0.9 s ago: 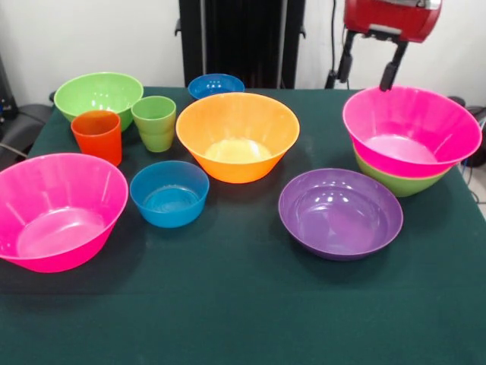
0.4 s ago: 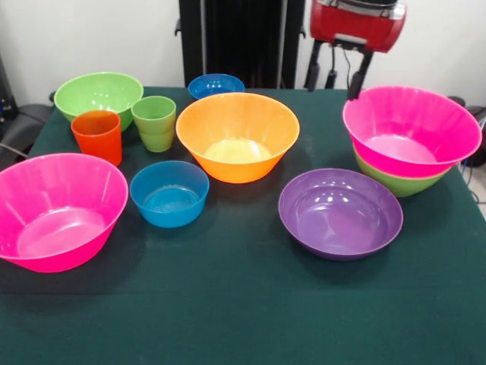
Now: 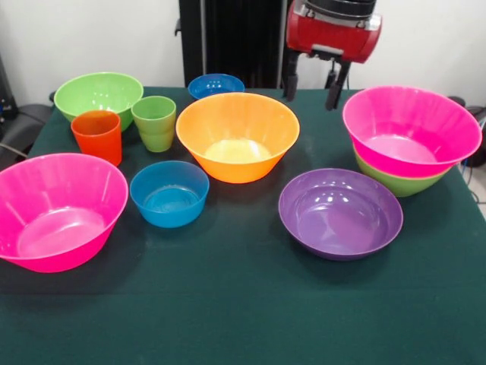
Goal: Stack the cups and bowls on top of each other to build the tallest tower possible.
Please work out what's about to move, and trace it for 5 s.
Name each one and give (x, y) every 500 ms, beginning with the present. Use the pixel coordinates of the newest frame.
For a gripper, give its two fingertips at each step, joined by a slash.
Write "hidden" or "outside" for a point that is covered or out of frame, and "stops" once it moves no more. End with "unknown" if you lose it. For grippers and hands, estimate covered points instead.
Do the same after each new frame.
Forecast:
gripper: (325, 110)/(294, 103) (312, 129)/(281, 123) (314, 143)/(285, 138) (318, 154)/(291, 152) (325, 156)/(297, 154) (325, 158)/(297, 155) (334, 173)/(308, 173) (332, 175)/(306, 175) (333, 180)/(306, 180) (332, 186)/(304, 186) (325, 194)/(297, 194)

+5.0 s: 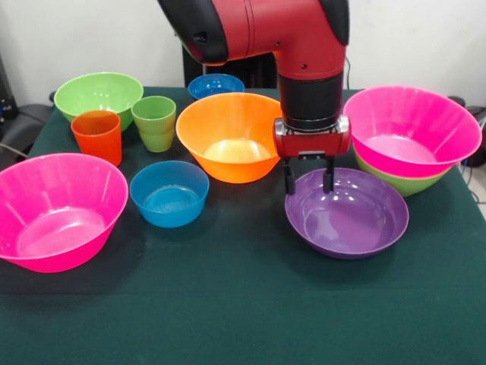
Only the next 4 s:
shallow purple bowl: (347, 213) (342, 209) (343, 209) (345, 212) (345, 212) (345, 212) (345, 212) (346, 212) (359, 214)
gripper: (326, 193)/(298, 194) (320, 195)/(293, 196) (320, 197)/(293, 198) (325, 196)/(297, 199) (309, 191)/(282, 193) (300, 195)/(272, 198) (303, 199)/(276, 203) (312, 202)/(286, 206) (311, 213)/(305, 214)

